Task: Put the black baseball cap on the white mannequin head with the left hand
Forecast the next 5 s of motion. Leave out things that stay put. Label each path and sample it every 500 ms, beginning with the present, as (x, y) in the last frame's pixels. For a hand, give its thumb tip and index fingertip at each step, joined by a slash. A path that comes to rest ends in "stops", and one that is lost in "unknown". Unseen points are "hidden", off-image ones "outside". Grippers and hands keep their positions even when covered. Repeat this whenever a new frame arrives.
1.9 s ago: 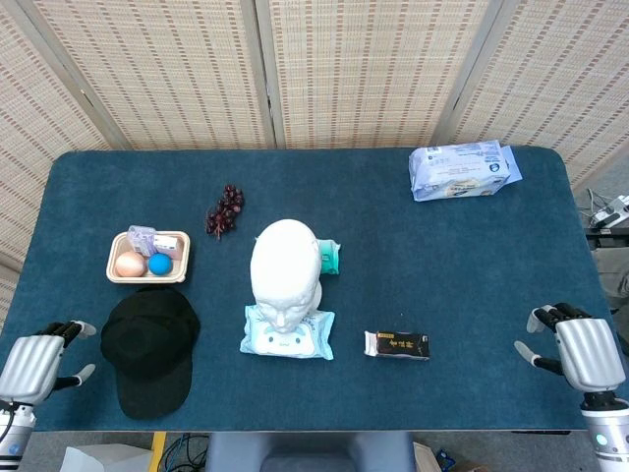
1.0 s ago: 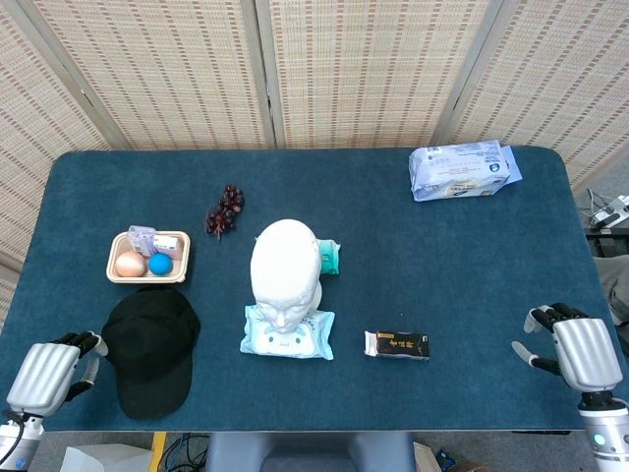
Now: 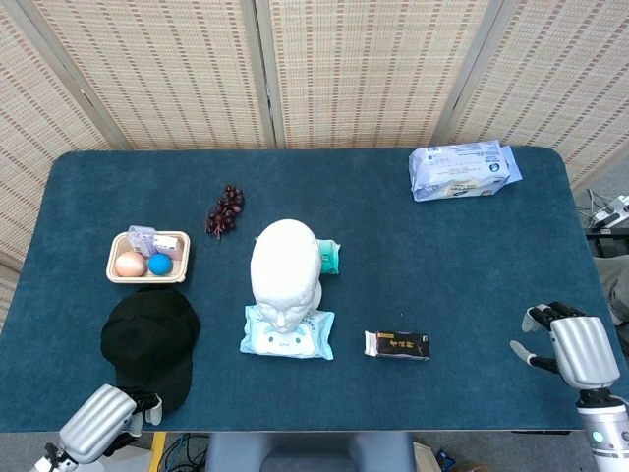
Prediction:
black baseball cap: (150, 347) (150, 347) (150, 347) (150, 347) (147, 337) (144, 326) (142, 319) stops
left robot hand: (136, 427)/(155, 422) (159, 418)/(176, 418) (168, 403)/(184, 403) (160, 397)/(171, 393) (161, 379)/(174, 374) (160, 361)/(172, 357) (150, 350)/(161, 346) (147, 359)/(153, 348) (151, 379)/(154, 357) stops

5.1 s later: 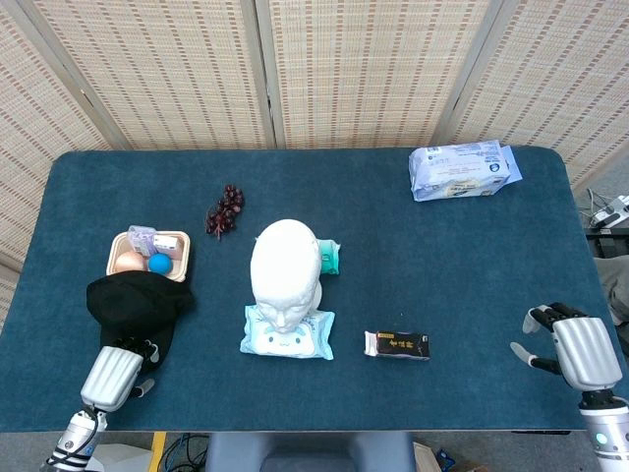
black baseball cap: (138, 319) (138, 319) (138, 319) (137, 317) (136, 306) (137, 294) (138, 286) (139, 282) (138, 282) (138, 282) (131, 280)
left robot hand: (152, 382)/(155, 360) (143, 382)/(144, 361) (139, 381)/(139, 361) (137, 377)/(136, 359) (133, 366)/(131, 348) (128, 353)/(125, 328) (127, 342)/(122, 324) (128, 335)/(124, 317) (126, 335)/(122, 322) (125, 334)/(122, 323) (112, 329)/(108, 319)

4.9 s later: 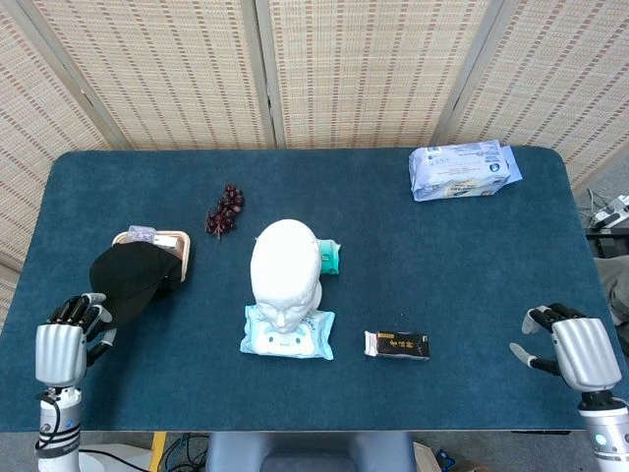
black baseball cap: (131, 281) (130, 276) (130, 260) (165, 242) (207, 228) (250, 221) (264, 234) (280, 254) (290, 263) stops
left robot hand: (114, 329)/(110, 320) (103, 327)/(100, 317) (90, 321)/(87, 308) (117, 310)/(115, 295) (154, 301)/(155, 284) (206, 295)/(210, 279) (243, 304)/(247, 288) (267, 329)/(274, 316) (292, 338)/(301, 327) (300, 331)/(310, 318) (310, 334)/(320, 320)
right robot hand: (511, 344)/(525, 330) (511, 345)/(525, 331) (510, 345)/(524, 331) (517, 343)/(532, 330) (524, 341)/(540, 328) (529, 339)/(545, 326) (531, 339)/(546, 325) stops

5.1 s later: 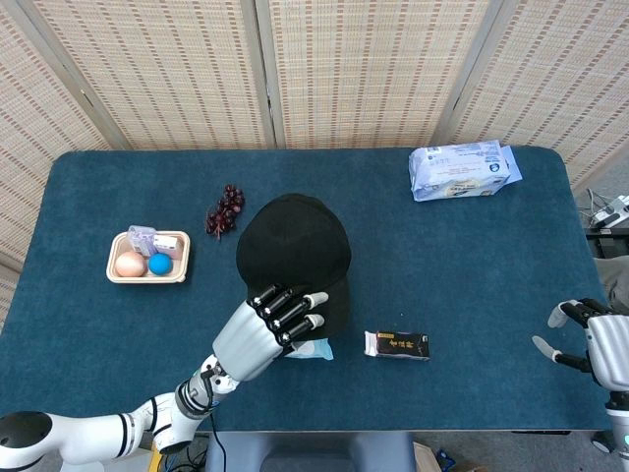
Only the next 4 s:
black baseball cap: (295, 264) (291, 262) (289, 268) (287, 279) (287, 283) stops
left robot hand: (312, 334)/(322, 321) (309, 324)/(324, 307) (306, 332)/(318, 319) (300, 346)/(313, 334) (297, 354)/(311, 341) (294, 355)/(313, 327) (284, 374)/(304, 332) (259, 385)/(275, 338) (226, 383)/(235, 328)

